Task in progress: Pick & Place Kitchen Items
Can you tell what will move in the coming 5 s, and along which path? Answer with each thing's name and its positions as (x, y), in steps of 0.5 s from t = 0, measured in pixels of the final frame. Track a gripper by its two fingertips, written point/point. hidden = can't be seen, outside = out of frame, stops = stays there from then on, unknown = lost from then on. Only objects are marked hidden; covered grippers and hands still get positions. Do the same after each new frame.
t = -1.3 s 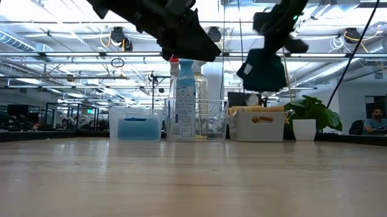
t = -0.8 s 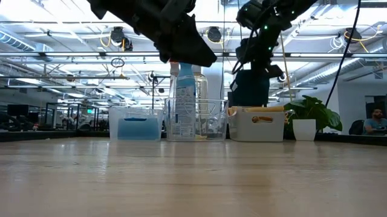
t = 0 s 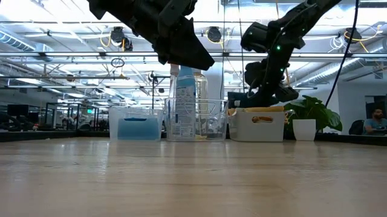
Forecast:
robot's left gripper: (208, 65)/(213, 60) (208, 65)/(213, 60) (208, 65)/(213, 60) (208, 64)/(213, 60) (208, 66)/(212, 61) (208, 66)/(212, 61) (193, 38)/(194, 29) outside (116, 47)/(115, 41) (107, 66)/(107, 59) (106, 76)/(105, 70)
robot's right gripper: (260, 101)/(260, 101) (257, 110)/(257, 110) (255, 100)/(252, 95) (255, 79)/(254, 77) (242, 107)/(242, 107) (244, 112)/(244, 112) (247, 54)/(247, 54) (298, 24)/(298, 24) (299, 41)/(299, 41) (291, 74)/(291, 74) (292, 87)/(292, 87)

